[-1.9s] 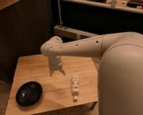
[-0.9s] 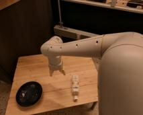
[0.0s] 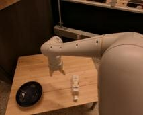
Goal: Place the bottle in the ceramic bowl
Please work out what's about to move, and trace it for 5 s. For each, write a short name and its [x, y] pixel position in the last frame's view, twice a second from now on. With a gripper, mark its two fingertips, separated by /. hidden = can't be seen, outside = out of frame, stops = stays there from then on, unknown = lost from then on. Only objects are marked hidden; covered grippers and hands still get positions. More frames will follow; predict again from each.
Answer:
robot's right gripper: [51, 75]/[64, 73] [51, 75]/[65, 73] [52, 74]/[66, 72] [56, 73]/[70, 72] [57, 72]/[71, 72] [60, 72]/[74, 72] [61, 71]/[75, 72] [62, 72]/[77, 72] [65, 73]/[79, 74] [64, 74]/[78, 74] [63, 75]/[77, 74]

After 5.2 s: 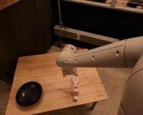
robot's right gripper: [63, 75]/[77, 74] [64, 76]/[77, 75] [65, 77]/[78, 77] [66, 77]/[79, 77] [66, 78]/[79, 78] [66, 79]/[79, 78] [66, 79]/[79, 78] [66, 79]/[78, 79] [66, 80]/[78, 79] stops

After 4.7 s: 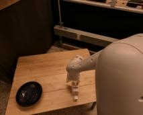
clear bottle with white cap: [75, 87] [75, 88] [74, 88] [72, 87] [67, 83] [61, 78] [54, 77] [48, 77] [45, 77] [44, 77] [43, 77]
robot's right gripper: [66, 80]/[78, 80] [65, 81]/[77, 81] [66, 82]/[76, 81] [69, 81]/[72, 81] [65, 79]/[68, 78] [59, 73]/[62, 73] [50, 73]/[53, 72] [45, 72]/[49, 71] [41, 72]/[44, 71] stops

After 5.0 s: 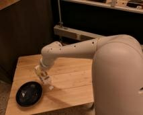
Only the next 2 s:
clear bottle with white cap: [43, 77] [29, 81] [27, 82] [25, 83] [23, 84]
robot's right gripper: [40, 73]/[43, 71] [25, 77]/[29, 75] [18, 80]/[21, 78] stops

